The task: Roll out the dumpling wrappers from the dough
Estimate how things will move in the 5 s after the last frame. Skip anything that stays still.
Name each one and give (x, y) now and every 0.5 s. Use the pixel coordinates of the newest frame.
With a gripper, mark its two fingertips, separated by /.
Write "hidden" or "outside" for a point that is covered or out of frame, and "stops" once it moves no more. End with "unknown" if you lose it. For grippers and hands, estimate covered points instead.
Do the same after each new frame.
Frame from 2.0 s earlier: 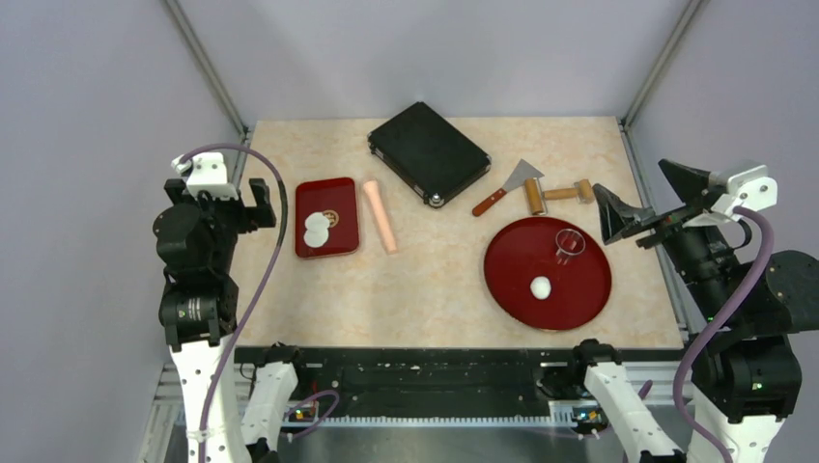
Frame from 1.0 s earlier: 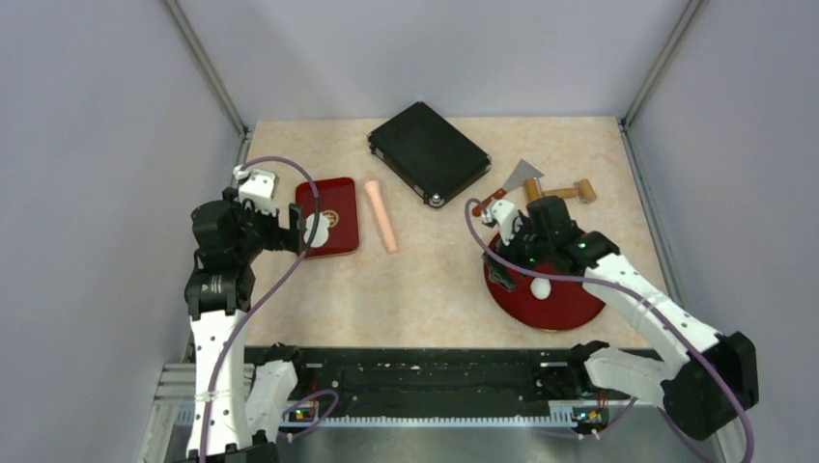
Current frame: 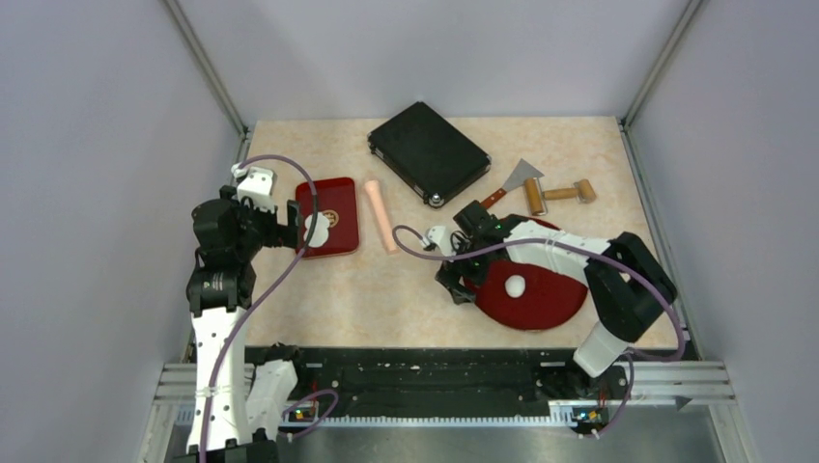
round red plate: (526, 272) (500, 270) (478, 268) (459, 266) stops
white dough ball: (514, 285) (486, 281) (464, 278) (445, 276) (445, 276) (445, 276) (445, 276) (445, 276) hidden hidden hidden
metal ring cutter: hidden hidden hidden (491, 247) hidden hidden hidden hidden hidden hidden (452, 260)
robot's right gripper: (456, 301)/(465, 276) (419, 292)/(426, 264) (388, 280)/(395, 250) (463, 255)/(475, 222) (483, 253)/(492, 233) (486, 251)/(487, 249) (484, 250)/(484, 250) (451, 260)/(451, 260) (443, 283)/(443, 283) (444, 284)/(444, 284) (449, 278)/(449, 278)

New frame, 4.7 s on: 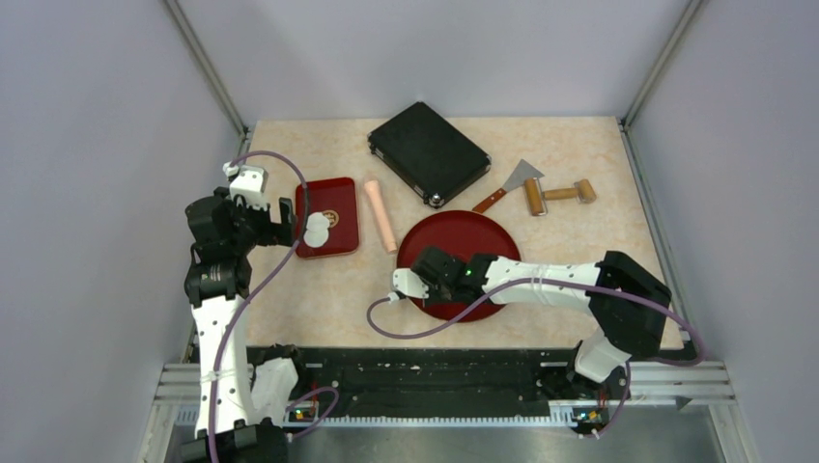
metal ring cutter: hidden (452, 260) (462, 250) (459, 242) hidden hidden (578, 239) stops
robot's right gripper: (449, 284)/(449, 284) (451, 273)/(451, 273) (460, 262)/(460, 262) (457, 256)/(457, 256) (482, 208)/(482, 208) (581, 235)/(581, 235) (566, 244)/(588, 226) (576, 162)/(598, 151) (585, 186)/(606, 182) (586, 170)/(607, 167) (572, 195)/(589, 192)

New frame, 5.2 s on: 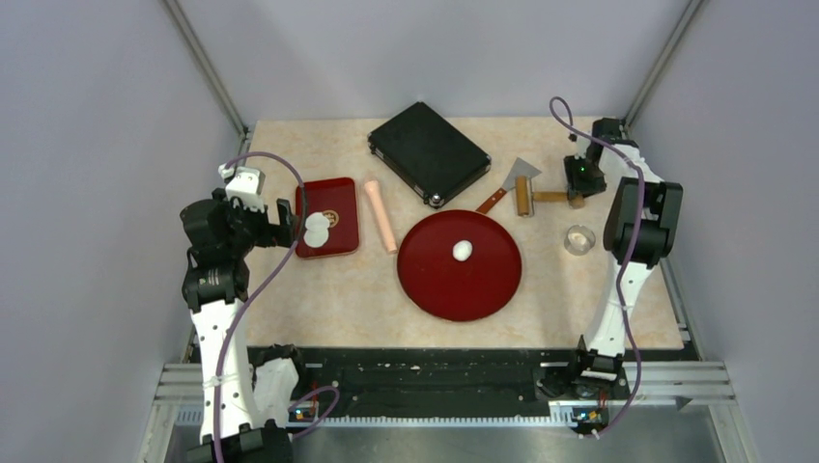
wooden double-ended roller: (549, 197) (548, 164) (520, 160) (502, 191) (499, 203) (492, 214) (484, 226) (479, 233) (480, 231) stops
robot's left gripper: (255, 208)/(295, 215) (260, 200)/(300, 209) (362, 116)/(393, 148) (475, 175)/(491, 210) (484, 205)/(489, 216) (487, 216)/(490, 226) (480, 228)/(482, 238) (463, 230)/(463, 242) (468, 229)/(468, 239) stops
robot's right gripper: (570, 198)/(581, 197) (575, 187)/(582, 187) (552, 134)/(560, 129) (526, 179)/(531, 174) (524, 182)/(529, 177) (526, 187)/(532, 180) (512, 200)/(529, 173) (504, 232)/(507, 202) (491, 237)/(490, 217) (488, 239)/(487, 219) (487, 232)/(487, 225)

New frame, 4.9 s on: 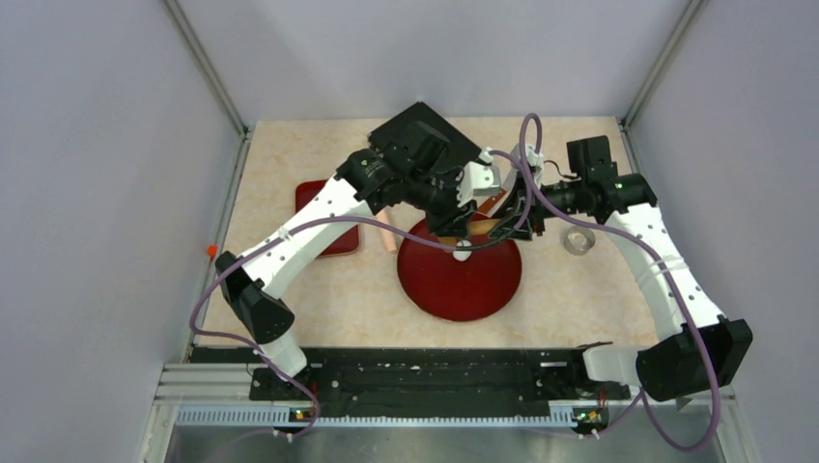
wooden double-ended roller: (481, 228) (485, 213) (490, 205) (485, 209) (474, 227) (468, 235) (465, 239) hidden hidden hidden hidden
robot's left gripper: (469, 225)/(470, 235) (402, 135)/(425, 170) (375, 194)/(400, 216) (386, 198)/(409, 215) (398, 212)/(417, 228) (410, 231)/(414, 234) stops
robot's right gripper: (487, 233)/(487, 225) (498, 215)/(501, 208) (503, 210)/(507, 202) (493, 221)/(497, 212) (485, 234)/(487, 225) (480, 247)/(481, 238) (484, 239)/(484, 230) (478, 246)/(477, 236) (477, 251)/(476, 242) (477, 255)/(476, 246) (476, 259)/(476, 249)

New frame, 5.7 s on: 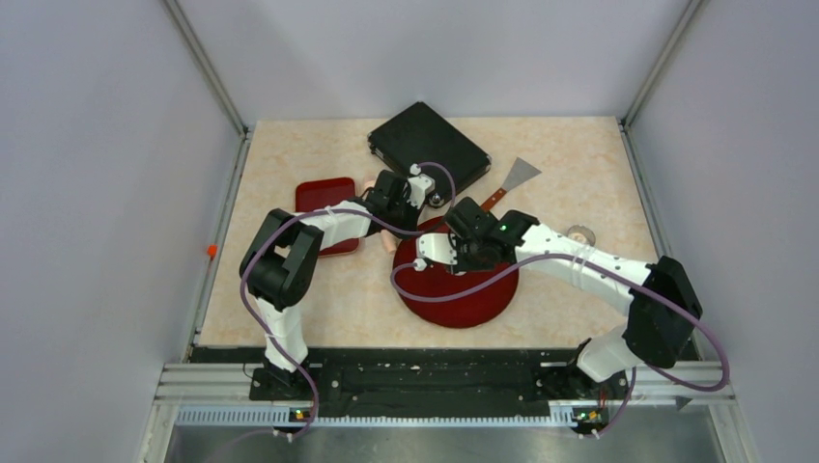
wooden double-ended roller: hidden hidden hidden (469, 268) (469, 277) (467, 266) (470, 275) (473, 285) (472, 283) hidden hidden
robot's left gripper: (414, 231)/(414, 231) (414, 231)/(414, 231) (414, 231)/(414, 231) (414, 231)/(414, 231) (414, 231)/(414, 231) (413, 231)/(413, 231) (413, 231)/(413, 231) (413, 231)/(413, 231) (413, 231)/(413, 231) (416, 230)/(416, 230) (430, 233)/(430, 233)
robot's right gripper: (476, 263)/(476, 254) (477, 265)/(476, 256) (478, 269)/(477, 259) (479, 273)/(478, 264) (483, 285)/(482, 276) (477, 270)/(476, 261) (478, 276)/(477, 267) (486, 289)/(484, 280) (488, 291)/(486, 282) (477, 265)/(475, 255) (474, 257)/(468, 249)

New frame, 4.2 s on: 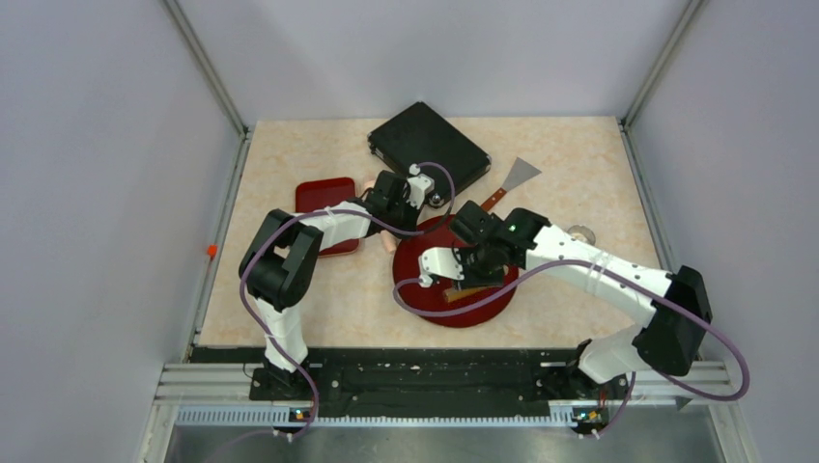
wooden double-ended roller: (470, 280) hidden hidden hidden hidden (471, 261) (473, 268) (476, 270) (481, 273) hidden hidden
robot's left gripper: (413, 231)/(413, 231) (422, 231)/(422, 231) (430, 234)/(430, 234) stops
robot's right gripper: (481, 283)/(479, 273) (471, 254)/(468, 245) (481, 272)/(475, 265) (489, 283)/(483, 276) (476, 261)/(471, 253) (475, 267)/(469, 260) (479, 272)/(473, 265) (482, 275)/(476, 267) (486, 278)/(480, 270) (494, 284)/(488, 277) (499, 285)/(493, 277)

